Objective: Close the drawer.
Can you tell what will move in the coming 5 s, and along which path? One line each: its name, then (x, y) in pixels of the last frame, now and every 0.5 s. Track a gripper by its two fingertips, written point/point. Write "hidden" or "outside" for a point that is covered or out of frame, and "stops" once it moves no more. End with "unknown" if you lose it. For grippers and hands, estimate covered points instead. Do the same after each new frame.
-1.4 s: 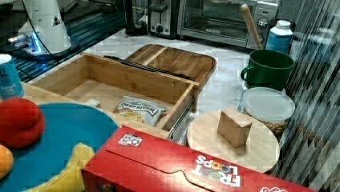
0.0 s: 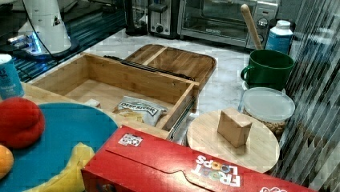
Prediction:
wooden drawer with black handle: (114, 97) (114, 97) (114, 97) (114, 97) (114, 97) (112, 99) (107, 102) (99, 111) (88, 124) (77, 136) (74, 139)
Deep River chip bag: (137, 114) (137, 114) (137, 114) (137, 114) (137, 114) (135, 116) (132, 119) hidden hidden hidden hidden
black robot gripper: outside (165, 24)/(181, 17) (170, 34)/(180, 30) (168, 48)/(173, 47) (160, 64)/(163, 62) (152, 72)/(153, 70) (142, 75)/(144, 73) (134, 84)/(136, 82) (127, 98)/(129, 95) (119, 111)/(122, 109) (119, 114)/(121, 112)

